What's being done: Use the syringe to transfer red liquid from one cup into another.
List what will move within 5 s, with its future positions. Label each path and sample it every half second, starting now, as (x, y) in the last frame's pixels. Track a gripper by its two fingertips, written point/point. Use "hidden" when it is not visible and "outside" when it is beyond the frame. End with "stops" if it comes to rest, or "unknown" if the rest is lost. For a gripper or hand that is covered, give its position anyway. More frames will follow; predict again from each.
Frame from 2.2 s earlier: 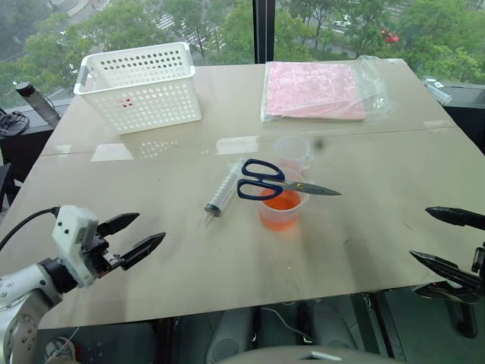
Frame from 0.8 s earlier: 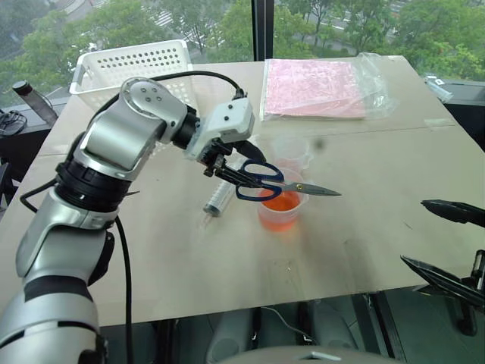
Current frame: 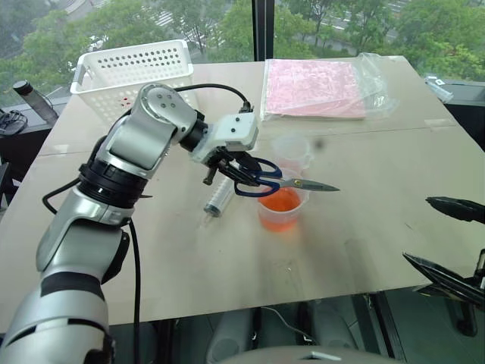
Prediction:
blue-handled scissors: (278, 180) (239, 156) (171, 163) (155, 178) (150, 180) stops
clear plastic syringe: (224, 190) (222, 190) (226, 189) (228, 187) (226, 188) (222, 186) (216, 183) (232, 142) (276, 116) (283, 158) (287, 172)
left gripper: (261, 170)/(260, 185) (223, 155)/(224, 165) (161, 166)/(167, 173) (188, 177)/(194, 184) (225, 175)/(230, 184) (229, 172)/(233, 183) (227, 170)/(231, 178) (241, 128)/(249, 136) (275, 101)/(289, 118) (283, 145)/(294, 166) (288, 160)/(297, 180)
right gripper: (426, 199)/(402, 254) (415, 192)/(392, 247) (397, 186)/(380, 240) (395, 186)/(380, 239) (399, 194)/(382, 245) (402, 197)/(384, 251) (407, 190)/(388, 249) (427, 175)/(407, 228) (431, 158)/(409, 204) (415, 160)/(394, 208) (366, 136)/(344, 176)

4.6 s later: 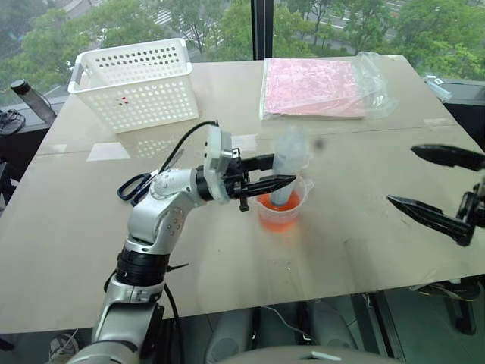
clear plastic syringe: (286, 170) (288, 173) (289, 175) (289, 176) (287, 175) (286, 174) (287, 172) (290, 172) (288, 146) (283, 100) (277, 55)
left gripper: (286, 157)/(296, 177) (288, 161)/(298, 181) (291, 164)/(300, 184) (290, 165)/(300, 185) (287, 165)/(297, 185) (285, 165)/(295, 184) (286, 164)/(296, 184) (289, 166)/(299, 186) (286, 137)/(298, 156) (280, 88)/(295, 103) (274, 39)/(291, 50)
right gripper: (411, 149)/(386, 196) (350, 132)/(328, 168) (316, 125)/(296, 154) (302, 134)/(291, 151) (295, 139)/(289, 148) (292, 135)/(287, 145) (296, 130)/(291, 140) (305, 122)/(297, 139) (329, 132)/(317, 158) (359, 156)/(345, 189) (390, 180)/(373, 221)

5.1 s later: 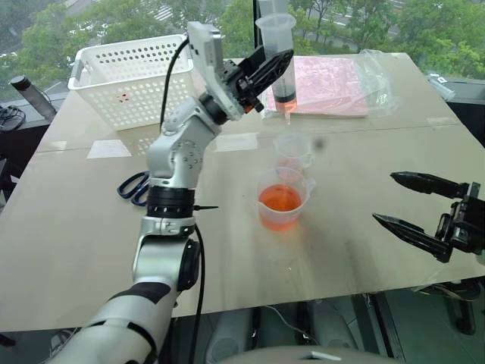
clear plastic syringe: (280, 56) (301, 91) (300, 118) (301, 117) (300, 118) (296, 124) (297, 122) (293, 113) (286, 89) (247, 99) (229, 149)
left gripper: (275, 40)/(293, 51) (297, 86)/(312, 99) (296, 112)/(310, 126) (297, 111)/(312, 124) (296, 112)/(310, 125) (294, 118)/(308, 130) (294, 114)/(308, 128) (289, 105)/(306, 117) (280, 77)/(298, 86) (249, 88)/(258, 93) (236, 134)/(243, 141)
right gripper: (390, 174)/(372, 215) (396, 152)/(371, 184) (377, 63)/(346, 94) (347, 60)/(320, 84) (315, 71)/(306, 81) (302, 83)/(298, 91) (302, 86)/(297, 93) (300, 85)/(294, 96) (334, 105)/(310, 141) (375, 166)/(355, 210) (383, 182)/(366, 231)

